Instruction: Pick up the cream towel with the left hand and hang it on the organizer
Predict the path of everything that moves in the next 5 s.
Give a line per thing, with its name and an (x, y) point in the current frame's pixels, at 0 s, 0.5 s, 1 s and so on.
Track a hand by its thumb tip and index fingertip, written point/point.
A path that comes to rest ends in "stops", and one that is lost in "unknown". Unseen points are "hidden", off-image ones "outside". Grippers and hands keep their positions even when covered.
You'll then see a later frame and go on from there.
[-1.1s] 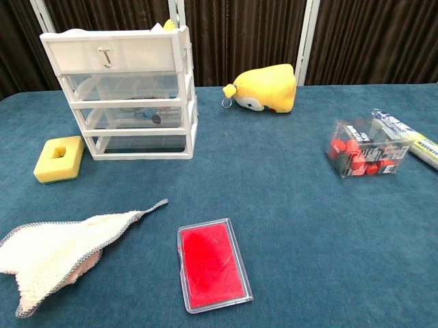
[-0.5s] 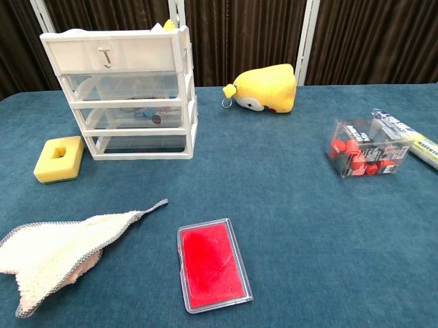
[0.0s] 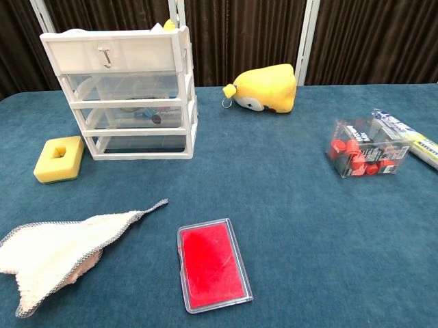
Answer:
cream towel with checkered trim: (60, 251) (60, 251) (60, 251) (61, 252) (62, 254) (70, 169) (74, 135) (84, 128) (92, 127) (98, 126) (99, 128)
left robot hand: outside (0, 194)/(63, 151) (10, 251)/(93, 203) (30, 263)/(99, 224) (53, 257)/(94, 235) (60, 172)/(100, 153) (67, 137)/(105, 118) (77, 130)/(113, 111) (86, 130)/(119, 109) (93, 129)/(126, 108) (94, 131)/(126, 110)

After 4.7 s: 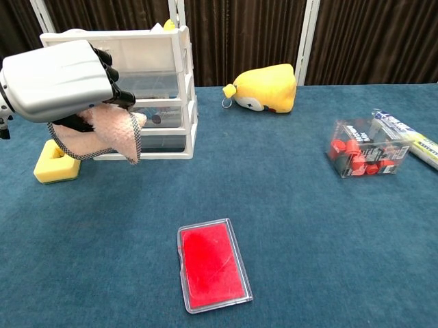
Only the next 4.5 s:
cream towel with checkered trim: (99, 127) (98, 129) (99, 129) (98, 130) (104, 136) (108, 128) (100, 137) (113, 154) (127, 168) (127, 168)
left robot hand: (94, 130)/(127, 109) (93, 131)/(126, 110) (94, 131)/(126, 110) (94, 132)/(125, 110) (100, 138)/(131, 117) (100, 132)/(145, 104) (97, 140)/(165, 69) (100, 158)/(168, 72) (83, 167)/(137, 80) (0, 143)/(21, 63)

